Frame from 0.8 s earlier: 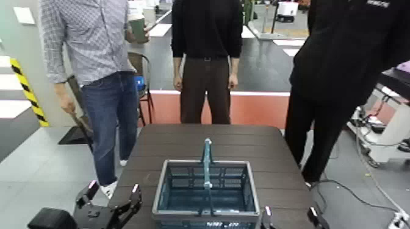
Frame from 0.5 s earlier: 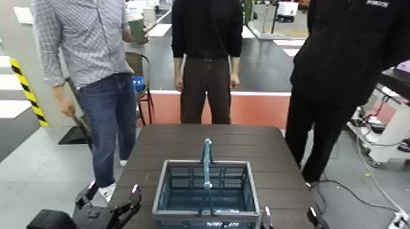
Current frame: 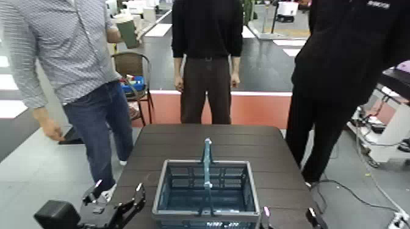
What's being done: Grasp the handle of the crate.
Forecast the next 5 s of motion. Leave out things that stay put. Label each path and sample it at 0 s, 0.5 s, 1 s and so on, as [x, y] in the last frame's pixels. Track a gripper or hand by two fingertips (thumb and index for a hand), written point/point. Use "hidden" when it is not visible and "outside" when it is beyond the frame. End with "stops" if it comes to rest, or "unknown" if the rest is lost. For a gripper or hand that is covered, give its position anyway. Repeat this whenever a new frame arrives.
blue plastic crate with handle: [206, 193] [206, 193] [206, 193] [206, 193] [206, 193] [206, 193] [206, 193] [206, 193] [207, 193] [204, 192] [198, 191]
green paper cup with white lid: [127, 31] [126, 32] [134, 31] [140, 30] [137, 29] [133, 30] [129, 31] stops
hand of person in checked shirt on the left: [62, 134]/[62, 140] [60, 140]/[58, 146] [66, 135]/[64, 141] [75, 124]/[73, 129] [76, 122]/[74, 128] [72, 127]/[70, 133] [66, 134]/[65, 139] [62, 139]/[61, 145] [65, 136]/[64, 142] [65, 132]/[64, 137] [67, 130]/[66, 136]
hand of person in checked shirt on the right: [115, 28]/[136, 28] [114, 28]/[136, 29] [122, 27]/[143, 30] [129, 26]/[150, 30] [126, 26]/[148, 29] [122, 27]/[144, 29] [117, 28]/[140, 30] [113, 28]/[136, 30] stops
robot's left gripper: [103, 186]/[142, 189] [123, 170]/[154, 170] [146, 169]/[165, 162] [164, 172]/[178, 160] [180, 174]/[192, 160] [189, 175]/[201, 159] [198, 172]/[209, 154] [207, 172]/[216, 155] [216, 165]/[219, 159] [218, 163]/[219, 162] [216, 162]/[217, 161]
robot's right gripper: [266, 216]/[310, 215] [265, 216]/[309, 216] [264, 216]/[308, 215] [263, 215]/[306, 214] [262, 213]/[305, 213] [261, 213]/[304, 212] stops

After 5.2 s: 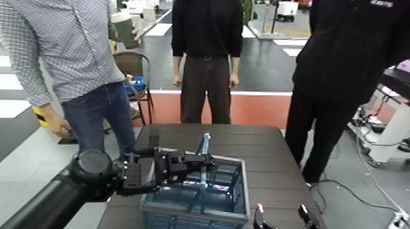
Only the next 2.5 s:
blue plastic crate with handle: [195, 191] [198, 199] [201, 206] [207, 212] [211, 217] [211, 218]
green paper cup with white lid: [125, 30] [117, 27] [111, 26] [118, 28] [125, 31] [132, 32]
hand of person in checked shirt on the left: [69, 130]/[68, 137] [59, 66]/[54, 63] [50, 28]/[43, 19] [44, 97]/[39, 100] [44, 133]/[41, 143] [54, 120]/[51, 128]
hand of person in checked shirt on the right: [113, 27]/[136, 29] [104, 25]/[128, 25] [98, 24]/[122, 22] [106, 27]/[128, 26] [113, 29]/[135, 29] [120, 28]/[141, 31]
robot's left gripper: [215, 163]/[215, 162] [219, 169]/[220, 168] [224, 184]/[224, 183] [232, 193]/[232, 192] [237, 198]/[237, 197] [236, 199]/[236, 198]

